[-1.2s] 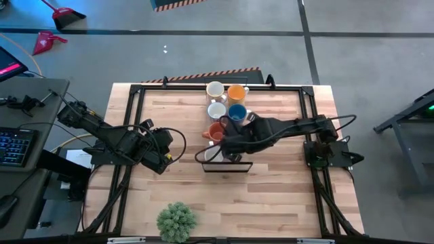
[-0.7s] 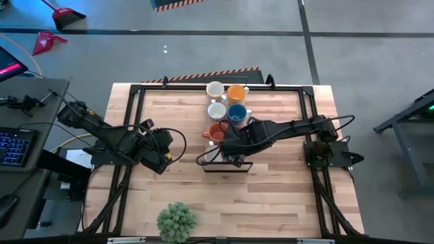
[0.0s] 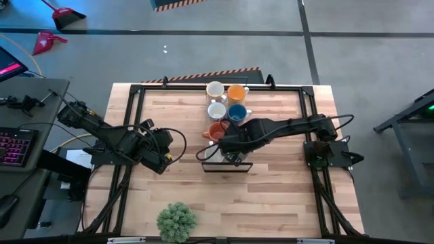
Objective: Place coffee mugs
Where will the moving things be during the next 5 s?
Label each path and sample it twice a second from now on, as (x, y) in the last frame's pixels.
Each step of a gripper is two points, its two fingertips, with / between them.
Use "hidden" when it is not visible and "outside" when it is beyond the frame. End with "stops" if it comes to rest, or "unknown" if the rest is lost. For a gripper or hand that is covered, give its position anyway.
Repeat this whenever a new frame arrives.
white mug: (240, 149) (240, 152) (239, 155) (238, 155) stops
robot's left gripper: (167, 135)/(170, 142) (167, 135)/(170, 142) (167, 135)/(170, 141) (167, 135)/(170, 141) (167, 135)/(170, 141) (167, 135)/(170, 142) (167, 135)/(170, 142) (167, 135)/(170, 142) (167, 135)/(170, 142) (158, 132)/(161, 139) (153, 139)/(155, 145)
robot's right gripper: (242, 143)/(242, 143) (245, 147)/(245, 147) (244, 151)/(244, 151) (241, 154)/(241, 154) (240, 153)/(240, 153) (241, 155)/(241, 155) (239, 154)/(241, 152) (241, 155)/(244, 152) (237, 150)/(241, 146) (235, 142)/(238, 137) (261, 142)/(263, 137)

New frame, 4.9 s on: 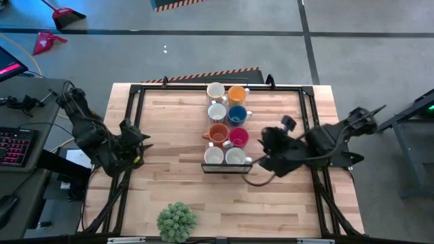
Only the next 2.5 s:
robot's left gripper: (151, 137)/(153, 144) (157, 138)/(159, 144) (157, 137)/(159, 144) (157, 144)/(157, 152) (156, 150)/(155, 157) (156, 150)/(155, 157)
robot's right gripper: (259, 138)/(261, 133) (261, 157)/(262, 153) (267, 148)/(267, 145) (267, 155)/(267, 152) stops

